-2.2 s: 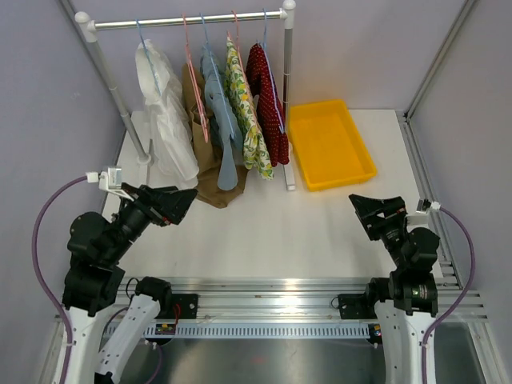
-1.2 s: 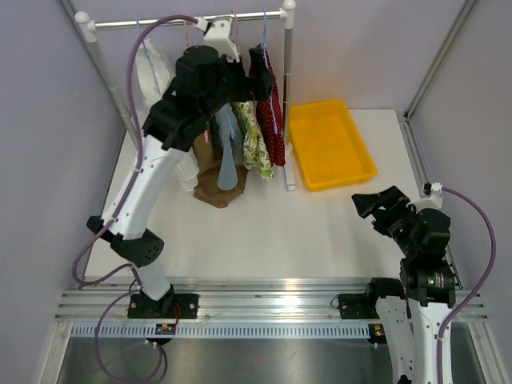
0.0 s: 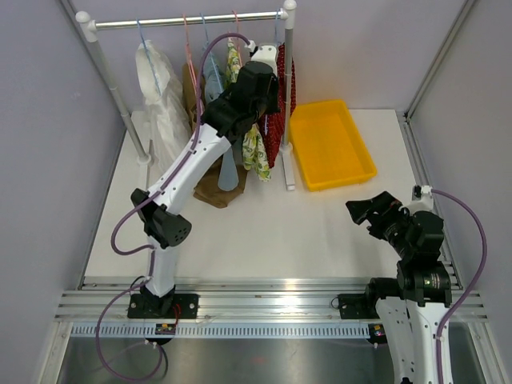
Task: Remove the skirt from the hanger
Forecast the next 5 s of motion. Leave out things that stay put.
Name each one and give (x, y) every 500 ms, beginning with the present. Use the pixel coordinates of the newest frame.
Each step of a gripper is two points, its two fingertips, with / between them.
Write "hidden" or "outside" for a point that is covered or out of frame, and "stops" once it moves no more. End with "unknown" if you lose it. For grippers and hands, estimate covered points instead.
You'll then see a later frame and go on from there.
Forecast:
red polka-dot skirt: (277, 104) (264, 93) (257, 104) (250, 107) (248, 113) (252, 133) (270, 180) (345, 150) (332, 136) (311, 143) (310, 147)
blue wire hanger: (273, 77) (252, 67) (242, 72) (234, 74) (233, 76) (231, 77) (227, 76) (231, 78) (242, 78) (248, 77) (261, 74)
robot's left gripper: (274, 97)/(274, 97) (254, 83)/(254, 83) (247, 93)/(247, 93) (234, 92)/(235, 92) (237, 98)/(238, 98) (231, 101)/(231, 101) (224, 96)/(225, 96) (229, 108)/(229, 108) (235, 106)/(235, 106) (251, 88)/(251, 88) (269, 100)/(272, 100)
robot's right gripper: (348, 202)/(367, 213) (304, 144)/(327, 147) (242, 163)/(269, 158) (248, 152)/(264, 149) (243, 149)/(243, 149) (293, 195)/(293, 195) (312, 206)/(312, 206) (360, 61)/(360, 61) (331, 70)/(331, 70) (316, 167)/(338, 178) (319, 167)/(340, 178)

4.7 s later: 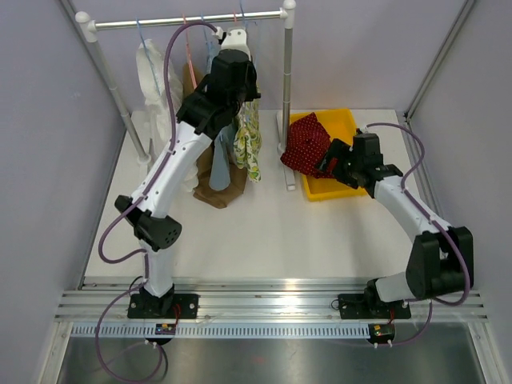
lemon-print skirt: (247, 113) (246, 112) (247, 112) (248, 114) (246, 121) (236, 146) (228, 147) (226, 151) (260, 189) (272, 189) (328, 164)
blue denim skirt: (220, 118) (221, 118) (220, 118) (221, 118) (222, 119) (219, 120) (219, 120) (217, 121) (219, 123) (222, 123) (226, 134)
brown pleated skirt: (212, 149) (212, 149) (212, 149) (212, 149) (212, 149) (211, 150) (211, 150) (211, 150) (211, 150) (212, 153) (218, 158)
white ruffled skirt: (166, 117) (166, 117) (166, 117) (166, 117) (166, 117) (165, 119) (165, 119) (165, 119) (165, 120) (169, 122) (174, 126)
blue wire hanger: (249, 75) (269, 74) (267, 75) (267, 74) (269, 70) (260, 77) (271, 77) (271, 78) (274, 80) (272, 85) (273, 81)
pink wire hanger: (241, 78) (241, 78) (241, 78) (241, 78) (239, 79) (228, 84) (224, 86) (222, 86) (216, 86) (219, 95) (221, 98)
blue wire hanger: (214, 79) (214, 79) (214, 79) (214, 79) (214, 79) (209, 82) (209, 82) (209, 83) (209, 84) (211, 87) (218, 94)
pink wire hanger: (195, 82) (195, 82) (195, 82) (195, 82) (195, 82) (192, 85) (192, 86) (192, 86) (192, 86) (194, 90) (196, 94)
blue wire hanger: (152, 76) (152, 76) (152, 76) (152, 76) (152, 76) (151, 79) (150, 80) (150, 80) (150, 81) (152, 83) (157, 86)
yellow plastic bin: (330, 154) (330, 154) (330, 154) (330, 154) (330, 154) (333, 154) (334, 154) (334, 154) (334, 154) (334, 155) (341, 157)
white and silver clothes rack: (200, 90) (200, 90) (200, 90) (200, 90) (200, 90) (199, 94) (199, 95) (200, 96) (200, 96) (201, 100) (207, 103)
robot's left gripper: (251, 82)/(252, 82) (262, 112)/(283, 112) (222, 93)/(248, 90) (235, 92)/(248, 91) (240, 92)/(241, 92) (230, 91)/(230, 91) (227, 94)/(227, 94) (223, 95)/(224, 95) (208, 86)/(209, 86) (213, 106)/(213, 106) (217, 111)/(217, 111)
robot's right gripper: (316, 167)/(338, 178) (319, 172)/(340, 183) (322, 182)/(344, 192) (323, 187)/(346, 196) (313, 188)/(335, 194) (253, 184)/(278, 178) (211, 185)/(239, 175) (230, 183)/(230, 183) (286, 252)/(286, 252) (291, 169)/(291, 169) (354, 87)/(354, 87)

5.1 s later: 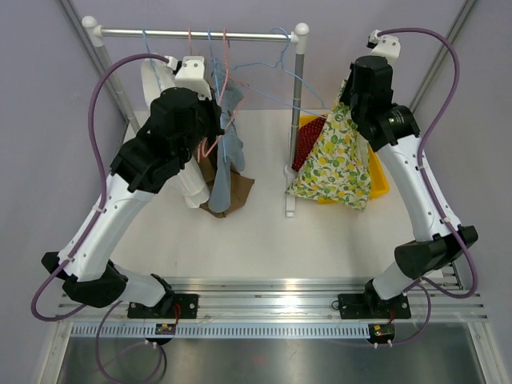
lemon-print skirt: (335, 161) (349, 157) (338, 171) stops
blue denim skirt: (226, 136) (237, 132) (227, 134) (224, 132) (226, 128) (227, 133) (227, 124) (216, 140) (212, 147) (206, 165) (210, 177)
blue wire hanger: (274, 80) (280, 88) (276, 90) (295, 91) (284, 85) (288, 86) (288, 89) (286, 93) (288, 92) (284, 94) (277, 94)
pink wire hanger: (221, 98) (259, 83) (257, 91) (260, 92) (263, 87) (262, 89) (265, 88) (261, 92) stops
blue wire hanger: (218, 94) (226, 89) (219, 92) (213, 92) (213, 92) (215, 92) (214, 92) (204, 84) (202, 96) (193, 107) (197, 116)
robot's left gripper: (220, 109)/(220, 109) (251, 102)/(251, 102) (242, 99)/(267, 99) (211, 93)/(243, 91) (193, 87)/(220, 84) (210, 88)/(231, 86) (218, 91)/(219, 91) (205, 80)/(205, 80) (210, 98)/(210, 98) (198, 105)/(198, 105) (194, 112)/(194, 112)
robot's right gripper: (355, 85)/(355, 85) (375, 86)/(375, 86) (325, 150)/(346, 161) (324, 157)/(347, 166) (327, 180)/(351, 188) (327, 187)/(352, 194) (325, 190)/(350, 197) (306, 157)/(331, 156) (223, 196)/(252, 179) (208, 189)/(233, 177) (231, 209)/(231, 209)

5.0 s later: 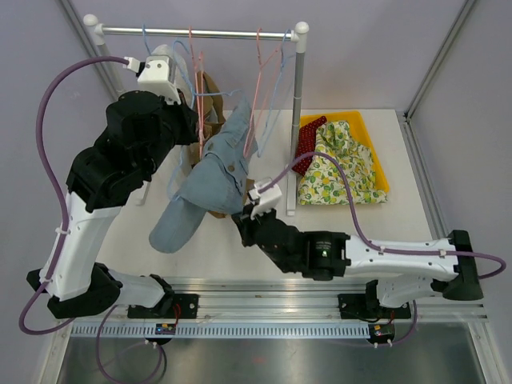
blue denim skirt: (210, 178) (233, 190) (295, 213) (397, 190) (353, 187) (323, 171) (359, 151) (350, 156) stops
blue wire hanger: (277, 94) (287, 94) (289, 90) (285, 87) (290, 93) (287, 93) (289, 96) (288, 92) (281, 92) (278, 92) (283, 94)
blue wire hanger: (197, 117) (192, 103) (189, 113) (194, 117) (206, 125) (204, 128) (208, 116) (223, 86) (231, 83) (235, 87) (235, 88)
robot's left gripper: (194, 113)/(194, 113) (190, 98)/(191, 98) (174, 99)/(174, 99) (191, 114)/(191, 114) (206, 121)/(206, 121) (201, 123)/(202, 123) (206, 115)/(206, 115) (221, 81)/(221, 81) (232, 80)/(232, 80) (218, 81)/(248, 83) (172, 87)/(204, 85)
robot's right gripper: (235, 214)/(236, 214) (280, 256)/(281, 256) (307, 216)/(307, 216) (426, 115)/(426, 115) (379, 122)/(379, 122) (375, 108)/(375, 108) (384, 53)/(384, 52) (322, 128)/(347, 132) (317, 169)/(339, 175) (317, 167)/(339, 171) (320, 176)/(342, 180)

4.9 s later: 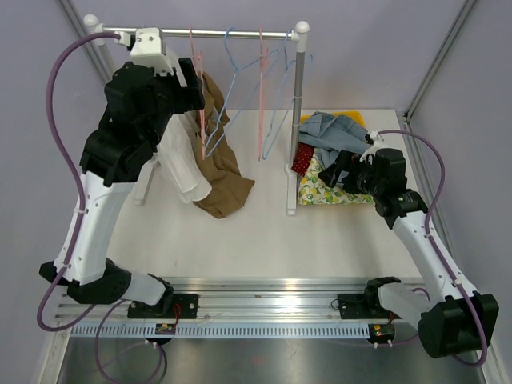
brown pleated skirt: (218, 158) (218, 158) (221, 154) (215, 161) (205, 173) (195, 190) (194, 211) (196, 221) (201, 222) (206, 229) (225, 221)
white ruffled skirt: (178, 125) (178, 125) (178, 125) (174, 130) (167, 129) (173, 120) (171, 119) (170, 118) (176, 120) stops
pink wire hanger: (199, 94) (199, 94) (204, 93) (195, 93) (180, 96) (174, 105) (187, 123) (194, 127) (192, 114) (171, 166) (163, 178)
robot's left gripper: (169, 84)/(201, 82) (195, 96)/(213, 96) (204, 98)/(205, 98) (194, 97)/(194, 97) (178, 98)/(179, 98) (177, 110)/(177, 110) (191, 125)/(191, 125) (196, 127)/(197, 127) (190, 110)/(191, 110) (180, 171)/(181, 171) (164, 181)/(164, 181)
robot's right gripper: (320, 175)/(342, 179) (320, 177)/(343, 182) (306, 180)/(329, 181) (222, 189)/(249, 174) (179, 208)/(209, 190) (172, 181)/(173, 181) (172, 199)/(172, 198) (172, 210)/(172, 210) (193, 234)/(193, 234) (206, 192)/(206, 192) (264, 208)/(264, 208)

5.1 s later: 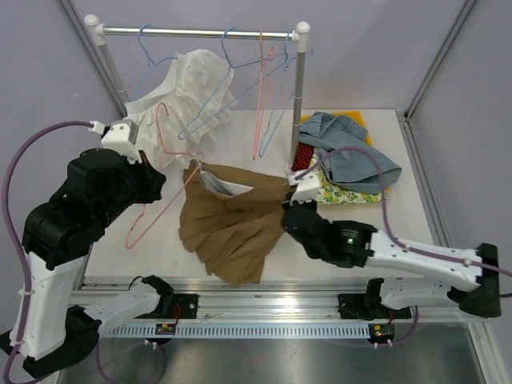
brown pleated skirt: (232, 218) (335, 180) (315, 208) (323, 217) (344, 198) (359, 117) (330, 151) stops
blue wire hanger: (282, 94) (278, 94) (286, 94) (285, 94) (284, 94) (281, 94) (280, 93) (282, 92) (281, 86) (282, 88) (278, 83)
pink wire hanger: (262, 94) (258, 93) (258, 92) (257, 92) (257, 92) (257, 92) (257, 92) (257, 92) (257, 86) (269, 80) (262, 86)
blue wire hanger: (229, 87) (231, 87) (230, 87) (230, 87) (230, 87) (230, 87) (230, 86) (230, 83) (236, 62) (236, 64) (238, 78)
pink wire hanger: (162, 178) (190, 164) (201, 227) (188, 233) (177, 230) (156, 200) (161, 167) (189, 116) (204, 82) (216, 71) (226, 82)
robot's left gripper: (164, 176)/(164, 176) (183, 163)/(183, 163) (201, 225)/(201, 225) (186, 236)/(187, 236) (172, 231)/(173, 231) (156, 199)/(156, 199) (156, 165)/(157, 165) (190, 117)/(191, 117) (205, 84)/(205, 84) (215, 74)/(215, 74) (223, 96)/(237, 97)
robot's right gripper: (288, 203)/(288, 203) (329, 138)/(330, 138) (312, 161)/(312, 161) (361, 169)/(361, 169) (377, 125)/(377, 125) (390, 11)/(390, 11) (320, 153)/(347, 157) (319, 179)/(344, 185) (318, 182)/(342, 187) stops

